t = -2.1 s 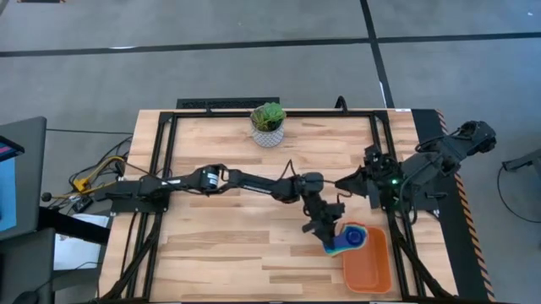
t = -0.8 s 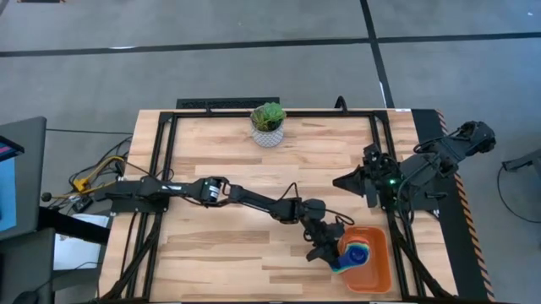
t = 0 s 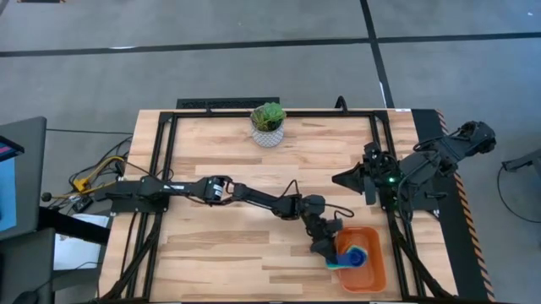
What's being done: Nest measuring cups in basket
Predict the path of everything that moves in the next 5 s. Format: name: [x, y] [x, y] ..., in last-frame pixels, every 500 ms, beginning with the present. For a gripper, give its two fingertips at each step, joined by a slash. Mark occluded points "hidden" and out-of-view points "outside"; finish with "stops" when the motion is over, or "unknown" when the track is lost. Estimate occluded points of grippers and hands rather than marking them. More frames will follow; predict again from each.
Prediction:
nested stack of colorful measuring cups: [349, 258] [347, 253] [344, 248] [342, 246] stops
robot's left gripper: [338, 262]/[337, 264] [331, 252]/[331, 253] [328, 247]/[328, 247] [328, 239]/[329, 239] [328, 237]/[329, 237] [329, 224]/[330, 223] [335, 215]/[334, 215] [340, 187]/[340, 187] [312, 179]/[312, 179] [305, 173]/[305, 173] [281, 184]/[281, 184]
robot's right gripper: [334, 180]/[334, 179] [334, 180]/[334, 179] [333, 177]/[334, 175] [333, 177]/[334, 175] [333, 175]/[334, 173] [336, 180]/[338, 178] [355, 207]/[356, 207] [363, 208]/[364, 208] [362, 207]/[362, 207] [354, 219]/[354, 219] [359, 237]/[359, 237]

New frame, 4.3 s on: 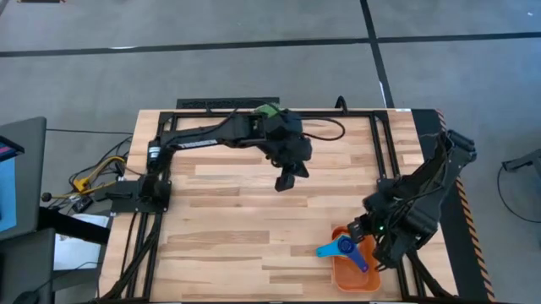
dark blue measuring cup: [353, 252] [352, 252] [351, 252] [351, 253] [341, 253] [337, 246] stops
robot's left gripper: [309, 177]/[309, 177] [289, 176]/[289, 176] [283, 196]/[283, 196] [284, 197]/[284, 197] [284, 198]/[284, 198] [284, 200]/[284, 200] [283, 176]/[283, 176] [251, 155]/[251, 155] [220, 162]/[220, 162] [220, 158]/[220, 158] [228, 167]/[228, 167]
robot's right gripper: [356, 216]/[356, 216] [358, 224]/[358, 223] [365, 254]/[365, 254] [366, 256]/[366, 256] [348, 264]/[348, 264] [339, 259]/[339, 258] [318, 232]/[318, 232] [257, 194]/[257, 194] [283, 165]/[283, 164] [311, 155]/[311, 155] [333, 159]/[333, 159]

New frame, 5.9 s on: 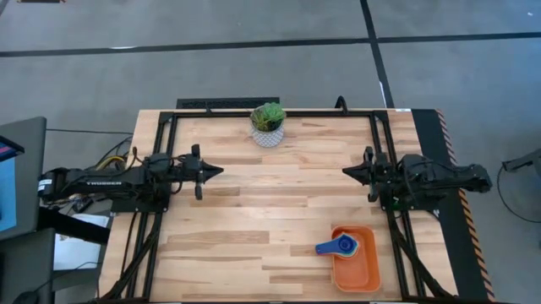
robot's left gripper: [223, 170]/[223, 170] [219, 172]/[219, 172] [219, 173]/[219, 173] [218, 181]/[218, 181] [217, 182]/[217, 182] [214, 178]/[214, 178] stops
robot's right gripper: [343, 170]/[343, 170] [343, 173]/[343, 173] [338, 175]/[338, 175] [338, 180]/[338, 179] stops

